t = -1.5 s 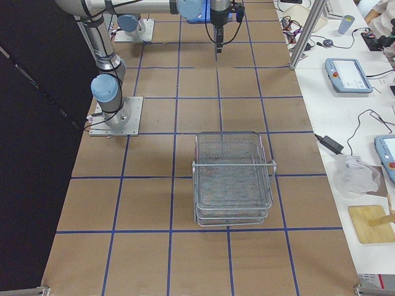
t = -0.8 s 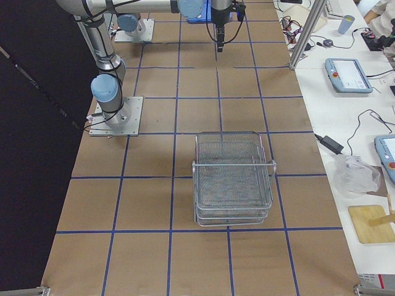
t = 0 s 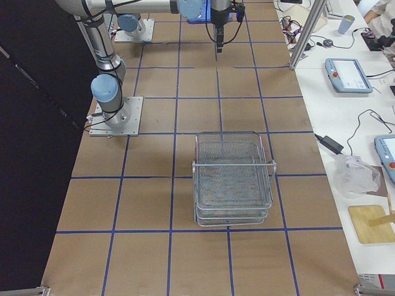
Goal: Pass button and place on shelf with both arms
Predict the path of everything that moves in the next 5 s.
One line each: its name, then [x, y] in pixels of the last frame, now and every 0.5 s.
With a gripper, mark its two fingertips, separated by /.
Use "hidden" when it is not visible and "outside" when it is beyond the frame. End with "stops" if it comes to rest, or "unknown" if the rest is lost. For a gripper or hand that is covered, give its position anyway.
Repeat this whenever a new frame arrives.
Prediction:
robot's left gripper: outside outside outside outside outside outside [211, 6]/[222, 5] [210, 10]/[221, 9] [209, 12]/[220, 11] [209, 13]/[220, 12] [212, 14]/[217, 14]

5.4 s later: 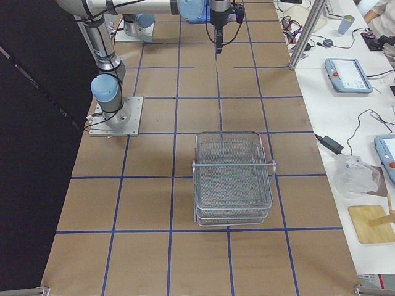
robot's left gripper: [212, 12]/[217, 12] [216, 6]/[221, 6] [221, 8]/[227, 8] [220, 20]/[227, 20] [217, 29]/[224, 29] [213, 35]/[220, 35] [210, 38]/[217, 39] stops
robot's right gripper: [218, 40]/[219, 53] [218, 40]/[219, 52] [217, 35]/[221, 48] [215, 32]/[225, 44] [212, 35]/[228, 42] [210, 38]/[228, 40] [207, 39]/[226, 38] [208, 42]/[226, 42] [207, 41]/[224, 43] stops

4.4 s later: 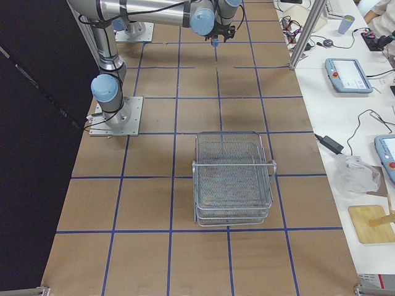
red and blue push button: [215, 39] [215, 39] [215, 39] [215, 39] [214, 38] [214, 38] [215, 41] [218, 48] [219, 70] [219, 104] [219, 138]
robot's left gripper: [209, 39]/[216, 39] [209, 39]/[216, 39] [209, 39]/[216, 39] [208, 38]/[216, 38] [208, 37]/[216, 37] [208, 37]/[216, 37] [204, 35]/[220, 35] [203, 33]/[220, 33] [214, 20]/[229, 20] outside/[220, 4] outside
robot's right gripper: [206, 39]/[223, 41] [206, 39]/[223, 41] [206, 38]/[223, 39] [205, 40]/[221, 41] [207, 42]/[217, 42] [208, 42]/[216, 42] [208, 42]/[216, 42] [211, 46]/[218, 47] [220, 72]/[228, 73] [221, 118]/[230, 118] [215, 145]/[224, 145]

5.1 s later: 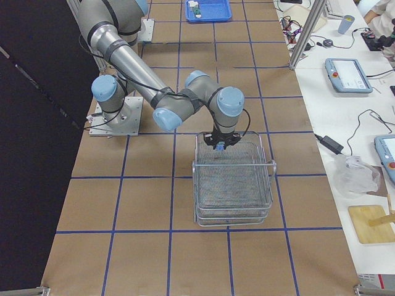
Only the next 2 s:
robot's right gripper: [215, 147]/[224, 147] [211, 144]/[229, 145] [214, 107]/[235, 110] [215, 55]/[233, 60] [217, 40]/[228, 49]

